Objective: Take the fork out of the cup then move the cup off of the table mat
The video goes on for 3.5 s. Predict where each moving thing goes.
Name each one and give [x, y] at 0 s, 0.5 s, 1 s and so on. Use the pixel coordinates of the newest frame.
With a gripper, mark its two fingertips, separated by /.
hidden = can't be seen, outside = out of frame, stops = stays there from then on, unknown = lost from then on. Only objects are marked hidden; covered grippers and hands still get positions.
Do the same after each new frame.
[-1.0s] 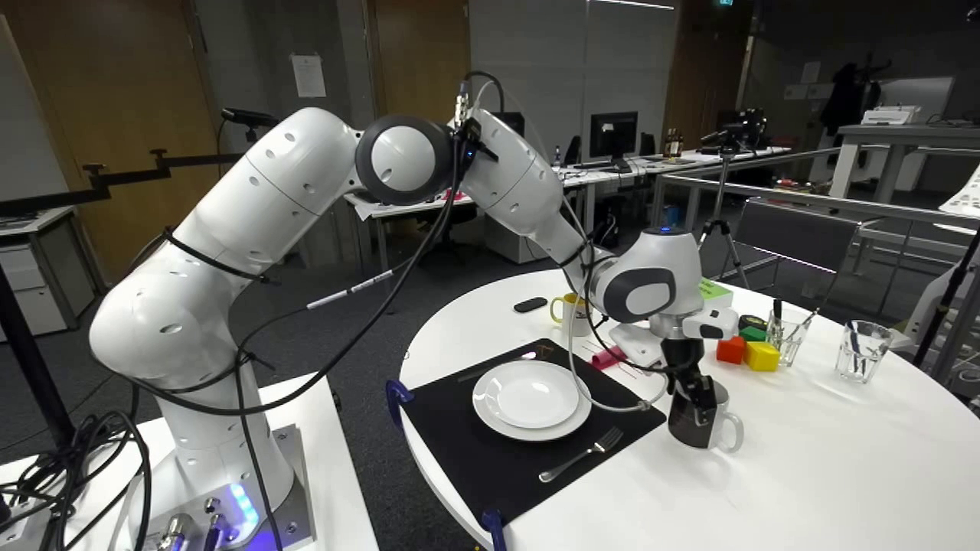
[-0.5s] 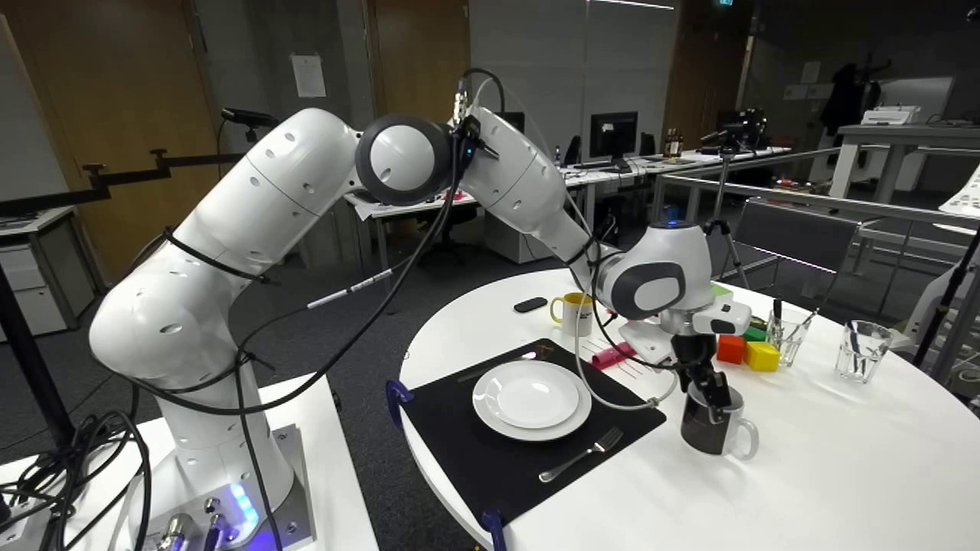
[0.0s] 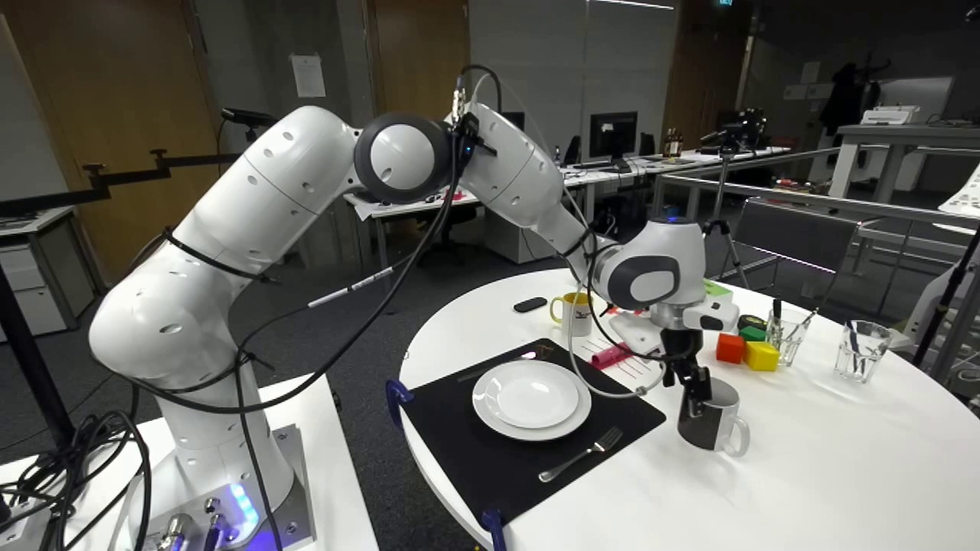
gripper: [699, 415]/[672, 388] [652, 378]/[628, 354] [615, 354]/[590, 332] [592, 337]/[565, 318] [570, 323]/[543, 304] [559, 310]/[532, 293] [551, 304]/[524, 286] [550, 304]/[523, 286]

